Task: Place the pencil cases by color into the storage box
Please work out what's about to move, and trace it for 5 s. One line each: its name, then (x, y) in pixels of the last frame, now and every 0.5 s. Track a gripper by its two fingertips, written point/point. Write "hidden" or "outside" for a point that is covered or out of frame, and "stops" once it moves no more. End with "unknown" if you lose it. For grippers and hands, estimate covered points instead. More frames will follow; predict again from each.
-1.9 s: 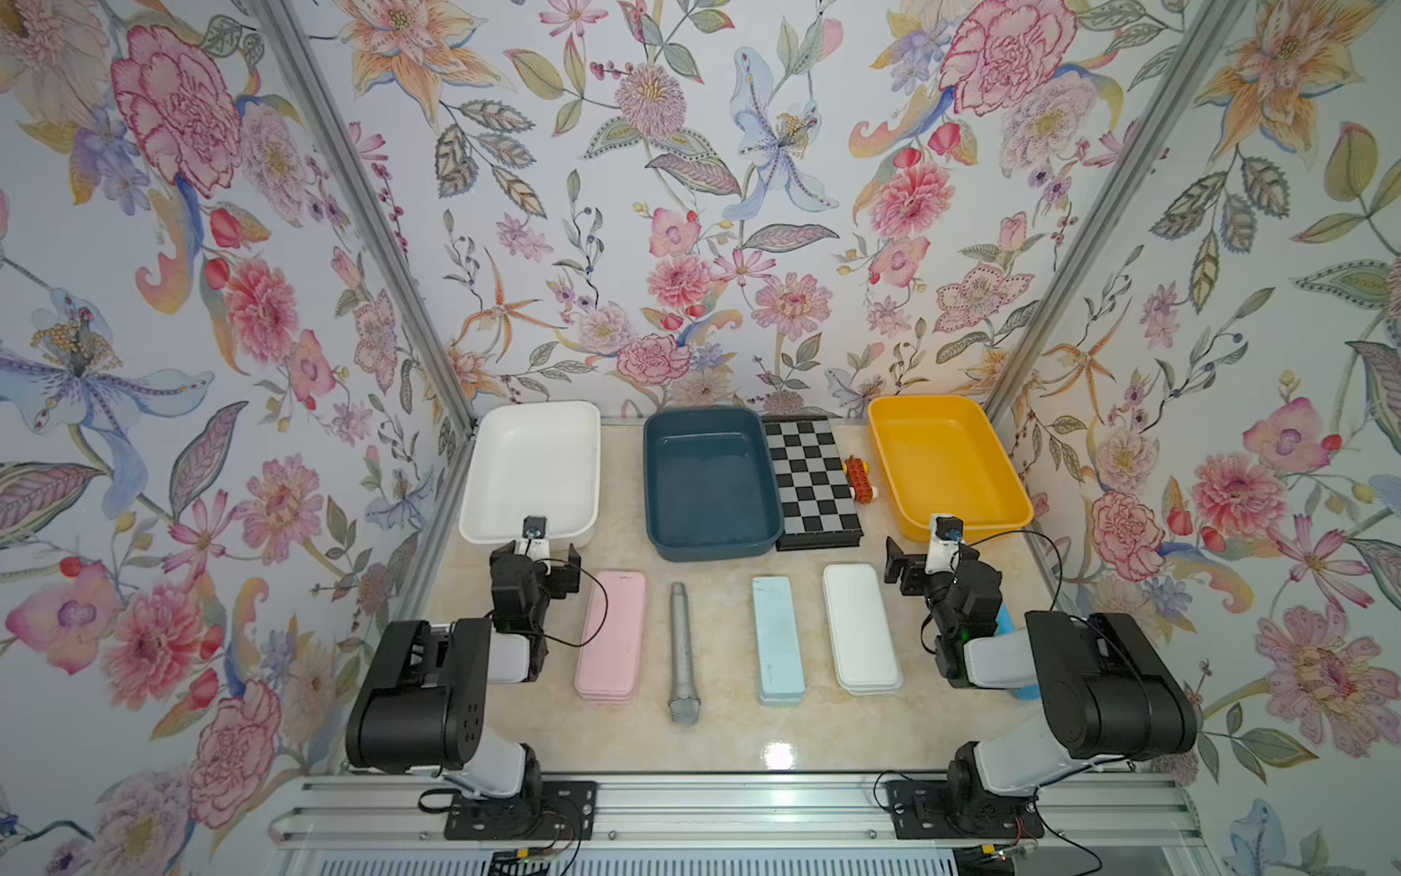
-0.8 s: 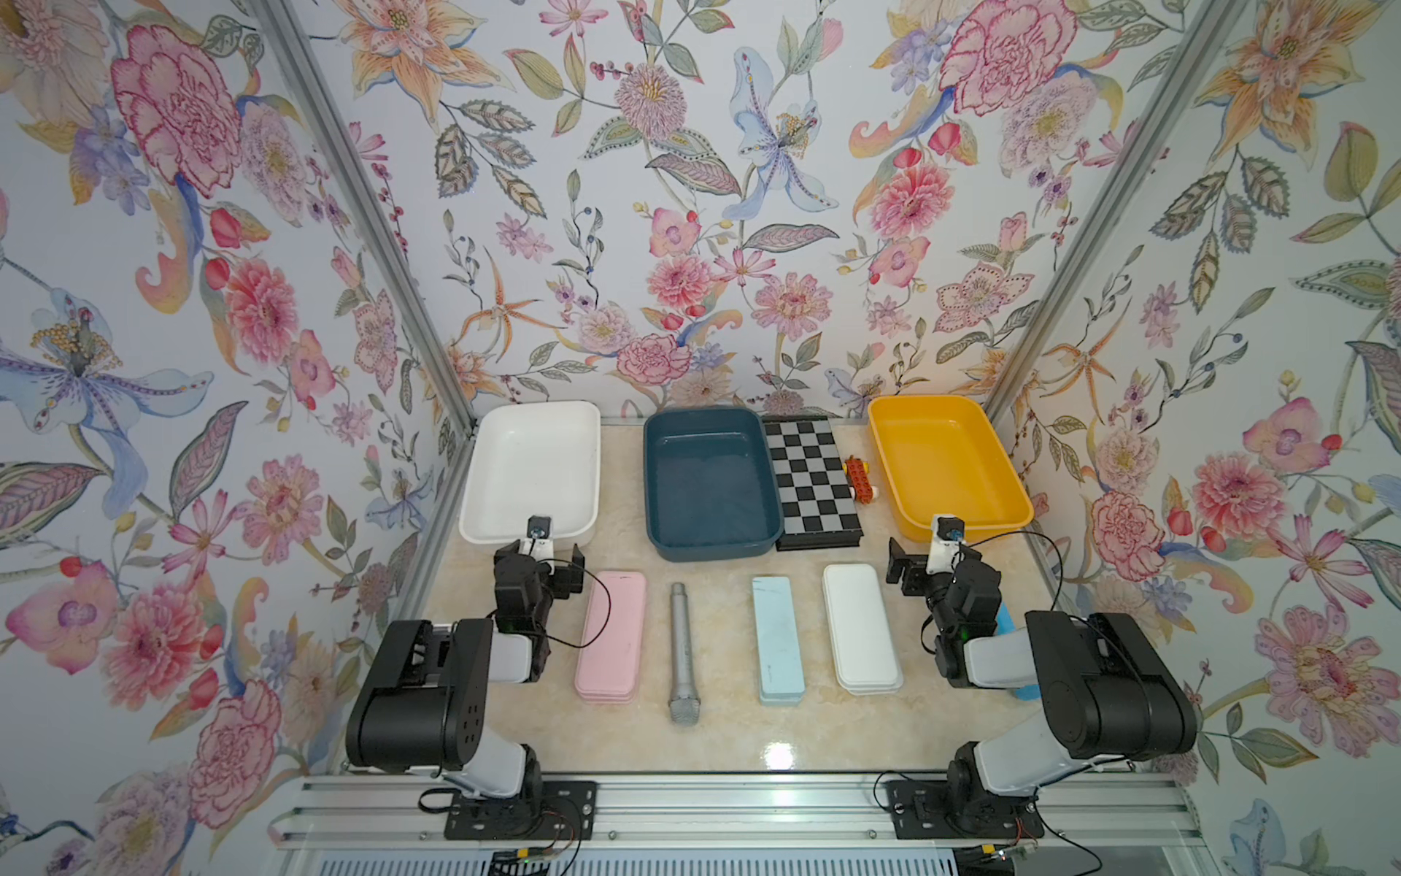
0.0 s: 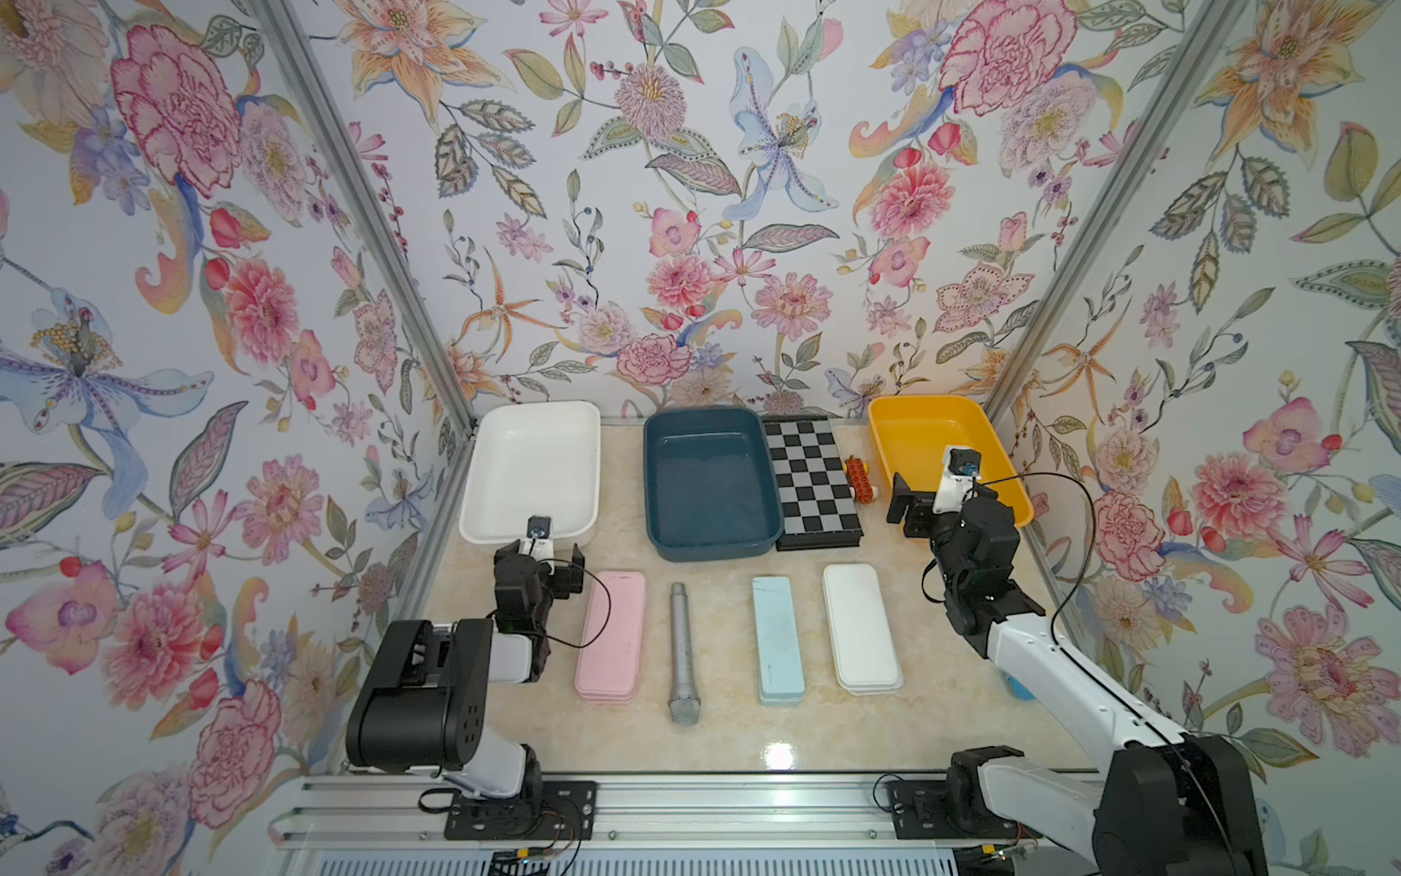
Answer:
white pencil case: (860, 624) (860, 624) (860, 624) (860, 624) (860, 624) (860, 624) (855, 626) (849, 633) (838, 640) (820, 645) (817, 646)
robot's left gripper: (521, 543)/(575, 547) (521, 543)/(575, 547) (518, 528)/(573, 532) (502, 498)/(561, 498) (575, 484)/(628, 492) (612, 491)/(660, 502) (614, 493)/(662, 503) stops
robot's right gripper: (898, 478)/(960, 480) (876, 520)/(934, 532) (859, 563)/(916, 575) (841, 591)/(898, 599) (831, 614)/(889, 615) (833, 624)/(893, 623) (832, 637)/(891, 636) (829, 649)/(887, 647) (835, 649)/(876, 647) (828, 653)/(852, 652) (820, 661)/(854, 658)

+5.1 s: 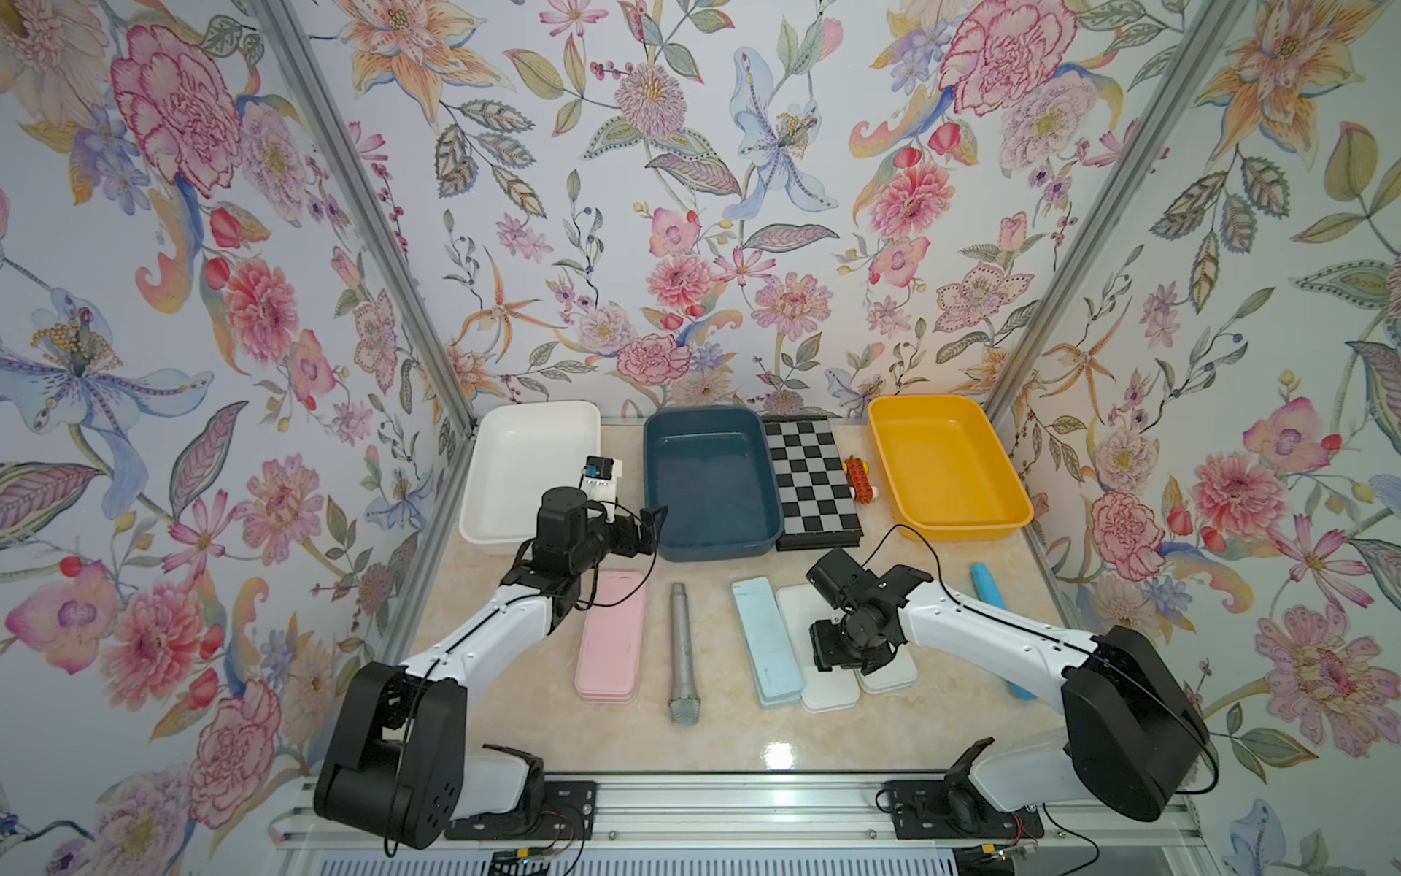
white pencil case: (817, 646) (814, 646) (811, 646) (808, 646) (832, 647) (832, 626) (823, 585) (818, 563) (814, 545) stops
robot's left gripper: (619, 501)/(666, 510) (619, 501)/(666, 510) (619, 501)/(666, 510) (619, 501)/(666, 510) (619, 502)/(666, 511) (642, 497)/(687, 499) (719, 494)/(752, 490) (761, 515)/(788, 508) (779, 520)/(803, 513) (803, 521)/(815, 517) (807, 520)/(815, 518)
robot's right gripper: (817, 662)/(852, 659) (782, 666)/(837, 660) (771, 666)/(827, 658) (783, 664)/(840, 660) (808, 672)/(861, 668) (807, 641)/(862, 636) (804, 606)/(857, 599) (797, 583)/(848, 577) (789, 568)/(840, 563) stops

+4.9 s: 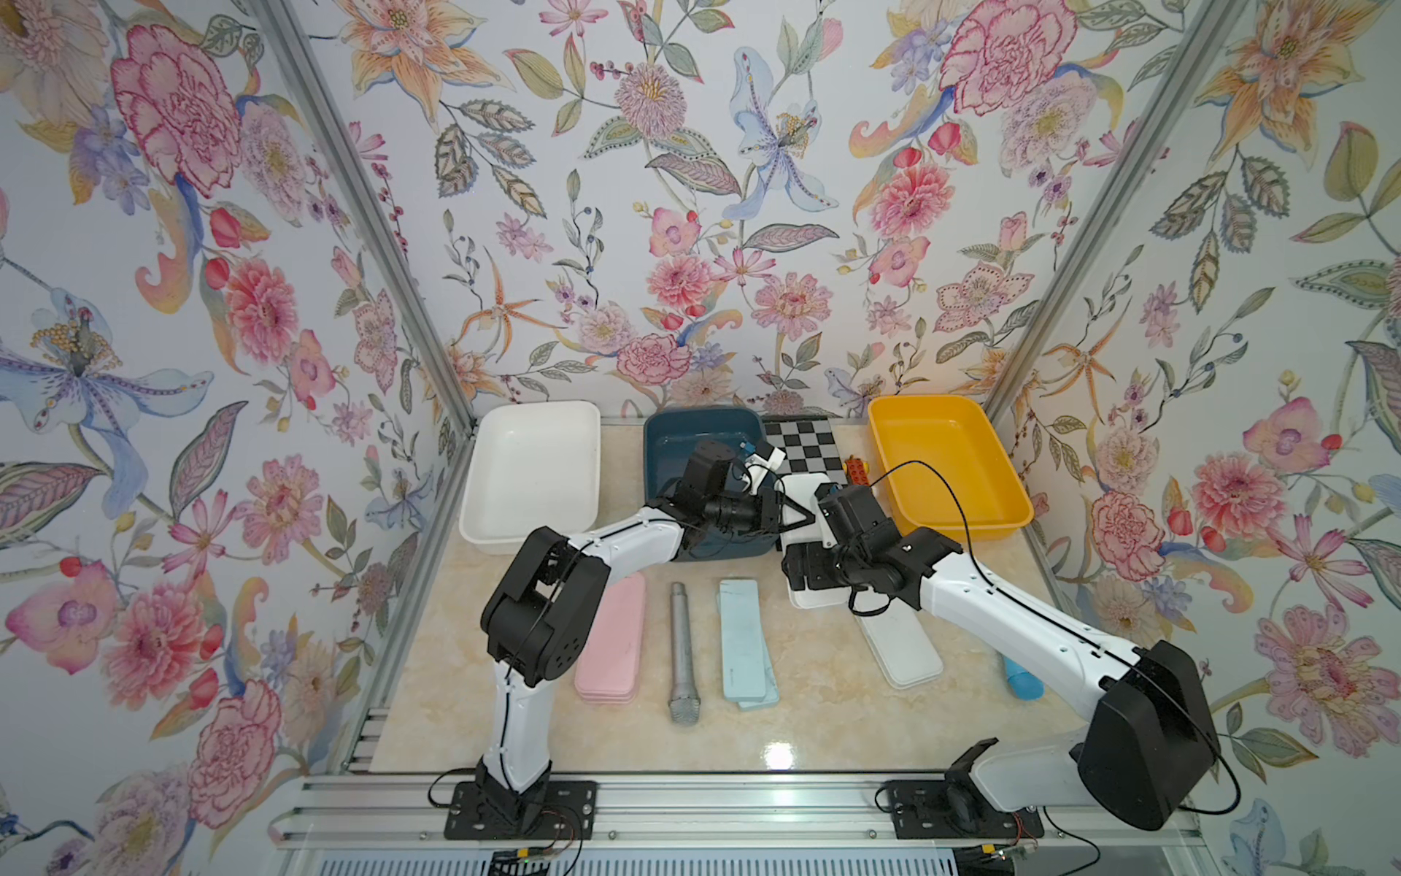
white pencil case: (814, 541) (814, 541) (802, 515) (790, 488) (754, 456) (646, 419) (581, 422) (545, 443) (543, 455) stops
robot's left gripper: (806, 520)/(814, 518) (807, 521)/(815, 519) (813, 519)/(820, 517) (806, 502)/(814, 499) (748, 439)/(755, 435) (628, 409)/(635, 402) (556, 403)/(563, 394) (518, 430)/(528, 418) (510, 453)/(517, 439) (535, 466)/(538, 450) (535, 470)/(542, 428)

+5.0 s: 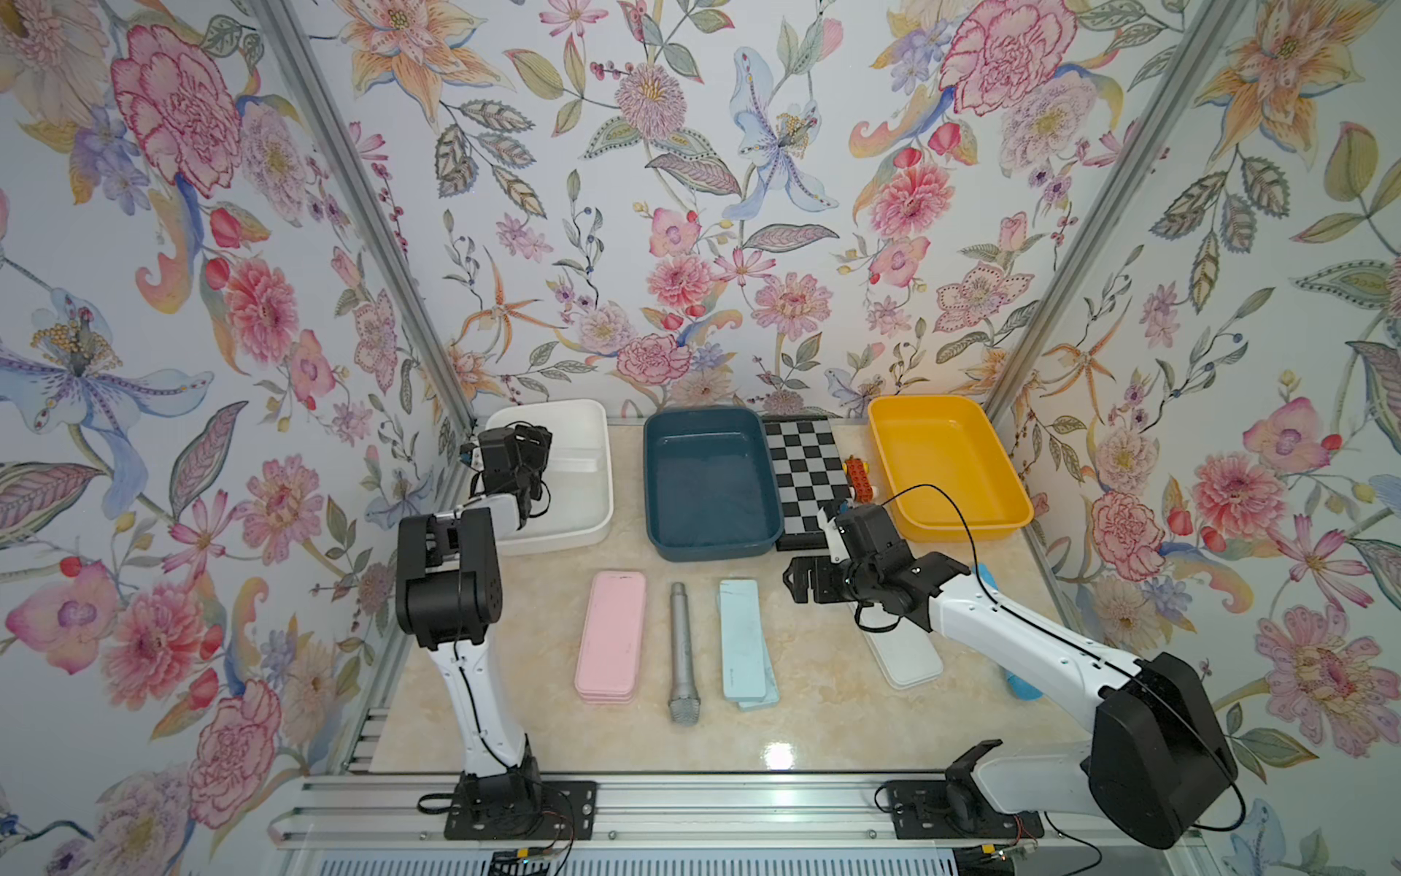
robot's left gripper: (535, 470)/(542, 428) (543, 486)/(551, 444) (567, 463)/(585, 426) (645, 495)/(691, 484) (666, 537)/(716, 544) (687, 539)/(734, 551) (698, 538)/(743, 550) (699, 539)/(744, 551) (699, 539)/(744, 552) (693, 531)/(734, 532) (705, 519)/(741, 511)
robot's right gripper: (786, 578)/(836, 575) (786, 577)/(836, 574) (817, 562)/(875, 559) (841, 610)/(901, 604) (855, 626)/(916, 622) (852, 619)/(910, 613) (857, 606)/(911, 596) (855, 609)/(906, 600) (848, 625)/(898, 612) (843, 633)/(891, 620) (835, 631)/(884, 620)

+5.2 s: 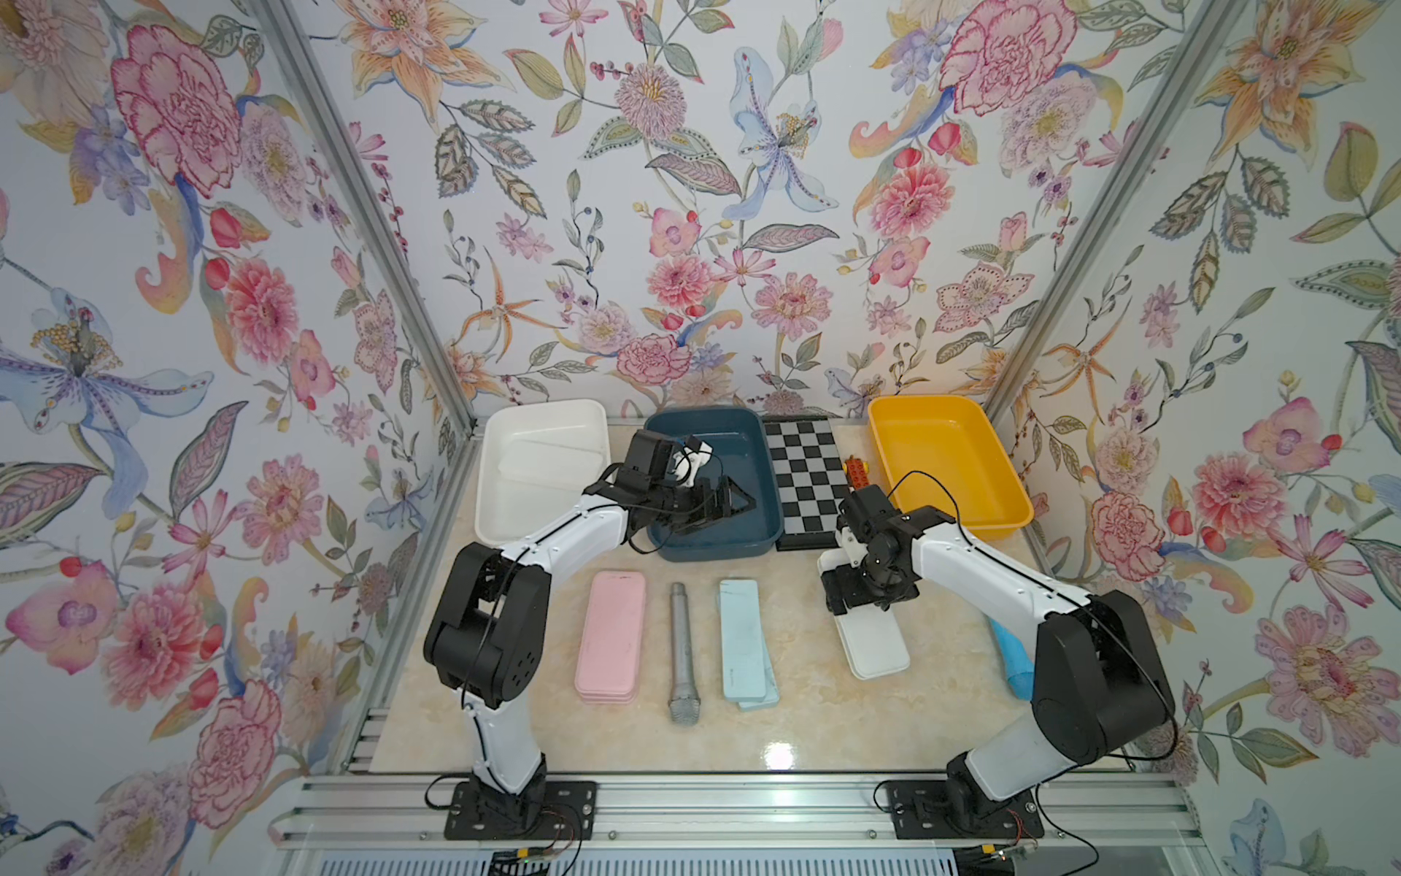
white pencil case: (862, 613) (858, 578) (855, 556) (851, 544) (840, 546) (828, 549) (818, 551) (815, 552) (809, 540) (747, 480) (639, 449)
robot's left gripper: (720, 517)/(755, 504) (762, 506)/(790, 489) (791, 518)/(817, 500) (793, 515)/(819, 498) (791, 514)/(819, 502) (796, 506)/(823, 495) (808, 512)/(821, 507) (808, 512)/(818, 508) (805, 508)/(815, 505) (742, 432)/(751, 427) (608, 416)/(616, 406)
robot's right gripper: (832, 607)/(881, 596) (826, 558)/(877, 549) (819, 539)/(869, 531) (820, 536)/(871, 529) (821, 535)/(871, 529) (802, 539)/(850, 531) (785, 544)/(833, 535) (781, 547)/(832, 536) (785, 545)/(836, 536) stops

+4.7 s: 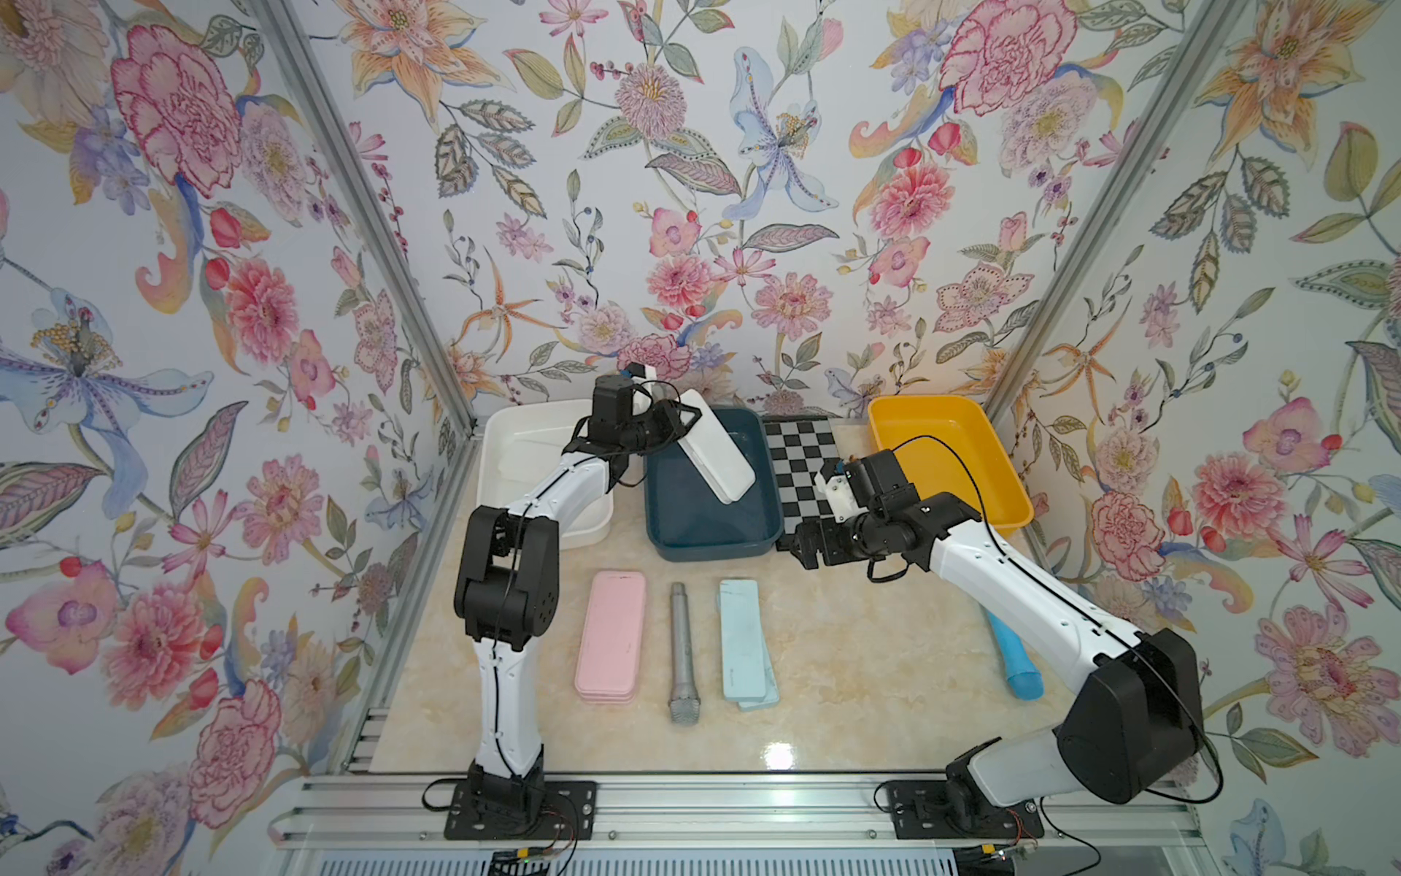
white pencil case: (709, 447) (592, 451) (554, 447) (554, 455) (554, 462) stops
robot's left gripper: (691, 417)/(700, 411) (557, 437)/(563, 426) (513, 454)/(514, 442) (518, 469)/(516, 454) (524, 476)/(516, 438) (540, 478)/(529, 439) (541, 451)/(531, 406) (553, 463)/(552, 418) (625, 483)/(659, 455) (589, 518)/(645, 512) (551, 541)/(609, 533)
robot's right gripper: (792, 549)/(843, 540) (788, 551)/(838, 543) (784, 554)/(833, 546) (779, 557)/(828, 549) (775, 559)/(823, 550) (772, 558)/(820, 549) (772, 559)/(820, 550) (772, 558)/(819, 549) (770, 577)/(821, 566) (737, 637)/(794, 622) (719, 647)/(776, 634)

